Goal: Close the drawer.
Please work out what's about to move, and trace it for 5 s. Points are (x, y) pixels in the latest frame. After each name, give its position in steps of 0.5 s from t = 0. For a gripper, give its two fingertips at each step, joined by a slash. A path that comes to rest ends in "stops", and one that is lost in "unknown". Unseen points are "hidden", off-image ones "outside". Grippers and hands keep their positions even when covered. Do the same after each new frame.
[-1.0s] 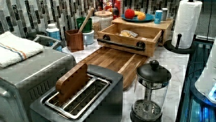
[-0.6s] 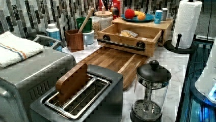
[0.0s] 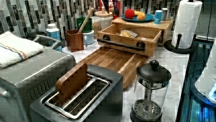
wooden drawer with black handle: (131, 38) (131, 38) (131, 38) (131, 38) (131, 38) (131, 38) (131, 38) (132, 37) (136, 34) (140, 31) (141, 30)
black robot gripper: (108, 13)/(109, 12) (105, 19)/(107, 17) (103, 24)/(108, 20) (106, 31)/(108, 29) (106, 41)/(107, 39) (118, 52)/(119, 51) (122, 54)/(124, 53) (122, 52)/(124, 51) (125, 48)/(126, 47) (129, 43)/(130, 42) (130, 41)/(131, 40)

